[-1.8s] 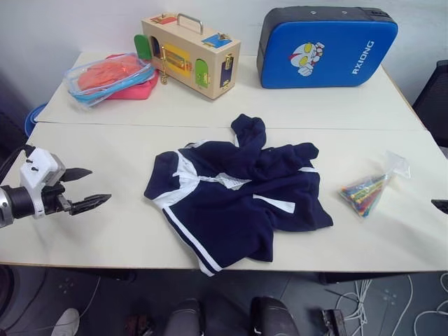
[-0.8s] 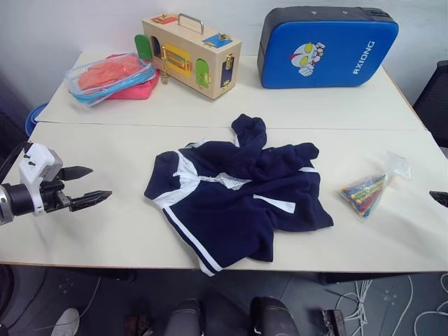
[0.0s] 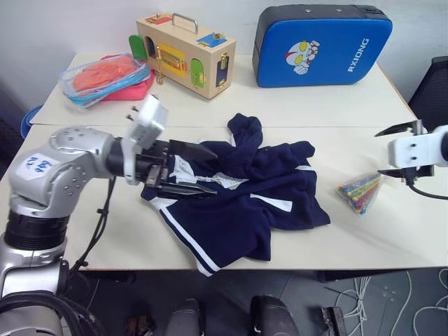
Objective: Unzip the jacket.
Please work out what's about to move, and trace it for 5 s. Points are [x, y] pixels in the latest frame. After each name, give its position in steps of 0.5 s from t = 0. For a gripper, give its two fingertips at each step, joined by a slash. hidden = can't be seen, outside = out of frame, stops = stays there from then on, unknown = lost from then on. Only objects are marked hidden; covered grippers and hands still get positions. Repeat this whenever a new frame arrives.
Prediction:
clear bag of colorful sticks: [371, 188] [371, 188] [364, 182] [360, 180] [362, 176] [411, 199] [440, 214] [437, 218] [440, 231] [440, 236] [438, 234]
left gripper: [218, 157]/[218, 193] [232, 157]/[231, 193] [241, 149]/[242, 186] [241, 149]/[242, 186] [242, 149]/[244, 186] [252, 149]/[253, 186] [258, 150]/[258, 187] [240, 157]/[240, 193] [198, 183]/[194, 220] [182, 195]/[177, 224] [183, 198]/[181, 213]
right gripper: [374, 136]/[377, 171] [401, 136]/[413, 167] [369, 163]/[380, 188] [362, 170]/[368, 184] [361, 173]/[363, 178] [410, 196]/[412, 201] [440, 204]/[439, 218] [424, 178]/[417, 212] [367, 190]/[368, 227] [332, 198]/[336, 228] [313, 203]/[314, 220]

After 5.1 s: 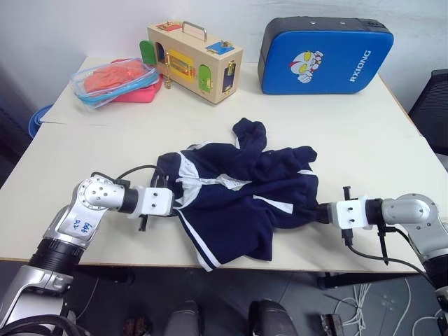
navy jacket with white trim: [237, 196] [233, 204] [230, 211] [234, 214] [235, 214] [234, 213] [230, 212] [229, 205] stops
left gripper: [182, 204]/[181, 212] [174, 212]/[173, 228] [167, 220]/[166, 245] [193, 177]/[194, 207] [233, 156]/[231, 187] [234, 165]/[232, 186] [227, 171]/[227, 176] [212, 143]/[211, 147] [214, 146]/[213, 150] [199, 156]/[200, 173] [185, 167]/[187, 196]
right gripper: [312, 209]/[313, 216] [317, 215]/[320, 231] [321, 221]/[326, 246] [323, 195]/[326, 231] [315, 174]/[308, 211] [301, 166]/[299, 193] [288, 173]/[290, 178] [264, 136]/[265, 141] [262, 139]/[262, 144] [266, 146]/[264, 166] [271, 153]/[266, 189]

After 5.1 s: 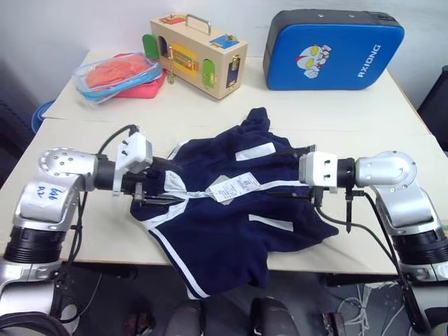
left gripper: [182, 169]/[185, 200] [183, 191]/[183, 208] [182, 188]/[183, 205] [180, 188]/[181, 205] [181, 188]/[182, 205] [181, 186]/[183, 203] [184, 184]/[186, 200] [188, 182]/[189, 197] [191, 183]/[191, 198] [189, 183]/[189, 199] [188, 183]/[187, 199]
right gripper: [272, 154]/[267, 193] [249, 182]/[249, 200] [239, 188]/[242, 203] [218, 185]/[224, 200] [218, 187]/[220, 191] [227, 184]/[229, 186] [233, 181]/[235, 187] [239, 176]/[242, 187] [246, 173]/[249, 188] [236, 175]/[238, 189] [224, 176]/[228, 191]

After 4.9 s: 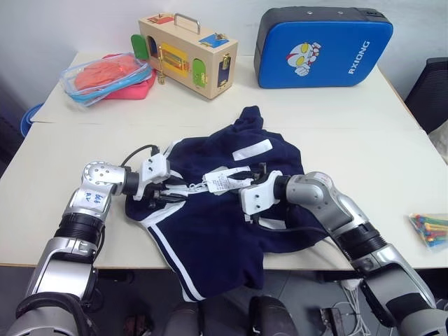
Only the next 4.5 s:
left gripper: [188, 183]/[187, 199] [188, 183]/[188, 199] [188, 183]/[188, 199] [189, 182]/[189, 199] [189, 182]/[189, 199] [189, 183]/[190, 199] [189, 183]/[190, 199] [189, 182]/[190, 197] [180, 179]/[183, 198] [150, 171]/[156, 202]
right gripper: [226, 176]/[230, 190] [218, 176]/[221, 192] [216, 177]/[218, 181] [237, 174]/[238, 177] [277, 169]/[278, 172] [312, 165]/[313, 168] [354, 158]/[356, 162] [396, 155]/[397, 158] [393, 149]/[393, 155] [351, 163]/[346, 183]

